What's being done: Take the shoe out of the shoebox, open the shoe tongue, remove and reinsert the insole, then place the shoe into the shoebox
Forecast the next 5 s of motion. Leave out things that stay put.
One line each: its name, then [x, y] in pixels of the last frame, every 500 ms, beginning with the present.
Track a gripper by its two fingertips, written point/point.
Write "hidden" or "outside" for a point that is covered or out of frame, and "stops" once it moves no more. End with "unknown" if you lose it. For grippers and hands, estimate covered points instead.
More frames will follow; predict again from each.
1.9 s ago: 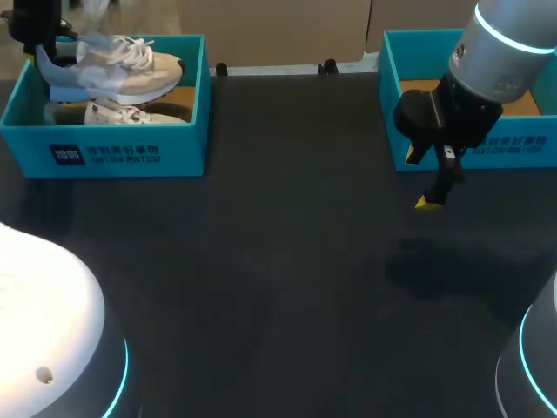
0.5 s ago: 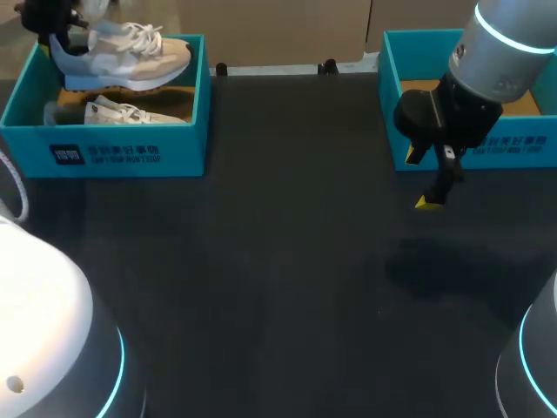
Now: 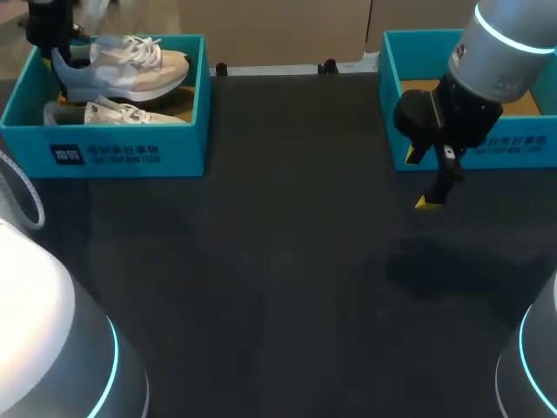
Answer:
beige and grey sneaker: [122, 71] [124, 81] [125, 85] stops
robot's left gripper: [59, 69]/[53, 68] [63, 79]/[57, 77] [65, 86]/[59, 85] [67, 88]/[59, 86] [72, 81]/[55, 76] [75, 65]/[48, 60] [72, 55]/[41, 52] [62, 72]/[29, 68] [53, 91]/[22, 88] [60, 110]/[30, 106] [62, 124]/[33, 119]

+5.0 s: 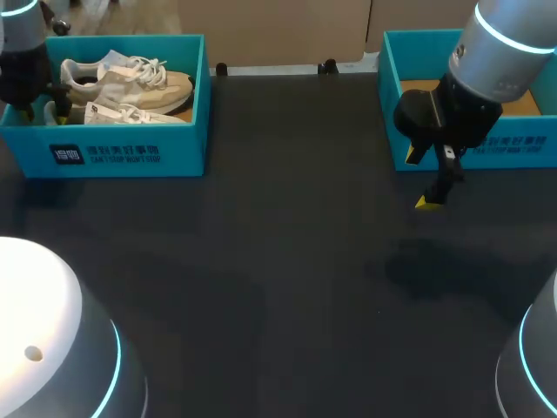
white sneaker with black logo: [116, 127] [113, 124] [111, 120] [100, 91] [89, 62] [83, 48] [80, 44] [83, 48] [102, 61] [125, 76] [147, 91]
robot's left gripper: [62, 124]/[33, 119] [54, 129]/[44, 127] [49, 125]/[44, 124] [34, 95]/[28, 94] [20, 67]/[14, 66] [5, 45]/outside [5, 45]/outside [3, 49]/outside [17, 64]/[10, 63] [37, 74]/[29, 73] [60, 89]/[53, 88]

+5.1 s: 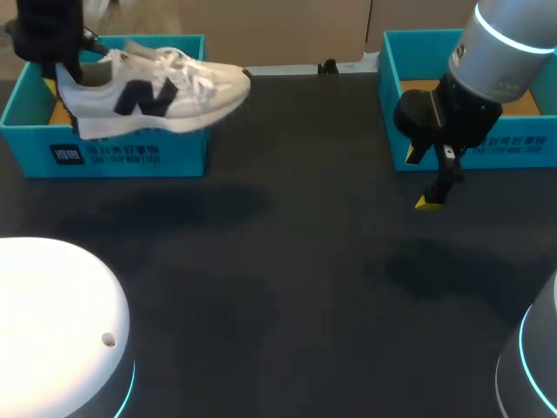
white sneaker with black logo: [151, 94] [184, 123] [210, 147] [243, 171] [272, 187] [281, 214] [284, 239] [288, 253] stops
robot's left gripper: [68, 95]/[61, 94] [98, 123]/[91, 121] [121, 146]/[114, 144] [153, 165]/[146, 163] [179, 182]/[172, 180] [191, 208]/[184, 206] [197, 229]/[190, 227] [207, 244]/[201, 242] [211, 246]/[204, 244] [231, 247]/[195, 238] [241, 231]/[193, 224]

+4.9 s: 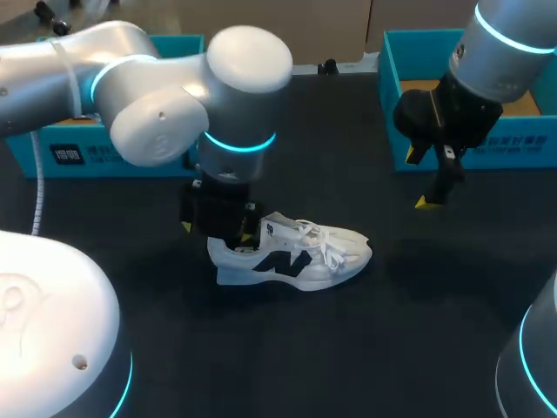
robot's left gripper: [239, 236]/[192, 228] [231, 206]/[182, 209] [196, 197]/[149, 214] [158, 212]/[118, 239] [120, 226]/[82, 257] [117, 227]/[81, 260] [114, 217]/[90, 254] [112, 211]/[96, 249] [112, 217]/[102, 255] [124, 217]/[116, 254] [124, 217]/[115, 254]

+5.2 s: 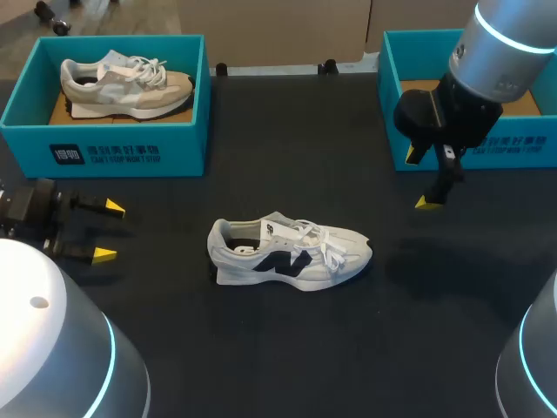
robot's left gripper: [123, 216]/[116, 253] [136, 223]/[130, 259] [165, 229]/[159, 265] [190, 233]/[187, 269] [207, 232]/[205, 267] [219, 237]/[218, 272] [230, 237]/[229, 272] [236, 239]/[237, 273] stops
robot's right gripper: [422, 207]/[413, 167] [422, 207]/[413, 167] [422, 207]/[413, 167] [422, 207]/[413, 167] [422, 207]/[413, 167] [422, 207]/[413, 167] [422, 207]/[413, 167] [422, 207]/[413, 167] [422, 207]/[413, 167] [421, 205]/[414, 165] [371, 195]/[391, 160]

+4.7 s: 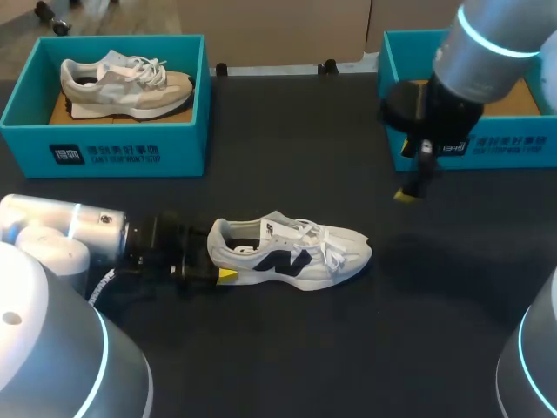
robot's right gripper: [403, 199]/[406, 160] [354, 195]/[381, 162] [316, 201]/[349, 175] [308, 205]/[338, 181] [299, 199]/[338, 182] [276, 200]/[323, 198] [262, 215]/[309, 224] [260, 218]/[306, 226] [260, 224]/[307, 229] [250, 232]/[298, 231] [253, 238]/[299, 231]

